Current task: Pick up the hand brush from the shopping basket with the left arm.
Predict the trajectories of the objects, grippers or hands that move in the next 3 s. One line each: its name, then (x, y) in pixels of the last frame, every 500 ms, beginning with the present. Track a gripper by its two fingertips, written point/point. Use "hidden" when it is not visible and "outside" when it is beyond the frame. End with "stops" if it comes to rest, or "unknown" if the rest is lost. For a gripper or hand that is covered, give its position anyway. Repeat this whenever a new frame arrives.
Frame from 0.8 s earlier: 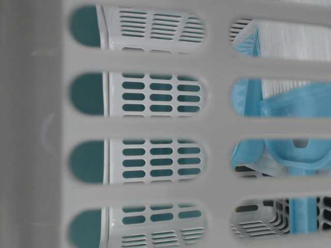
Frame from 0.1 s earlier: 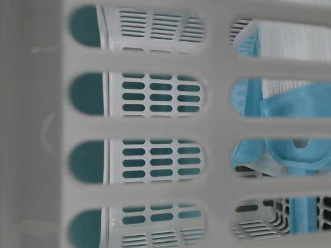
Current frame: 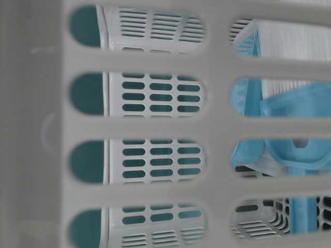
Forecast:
black robot gripper: outside (115, 214)/(102, 200) (221, 226)/(194, 207) (286, 224)/(250, 201) (330, 220)/(299, 197) (330, 216)/(313, 198) (330, 212)/(329, 201)

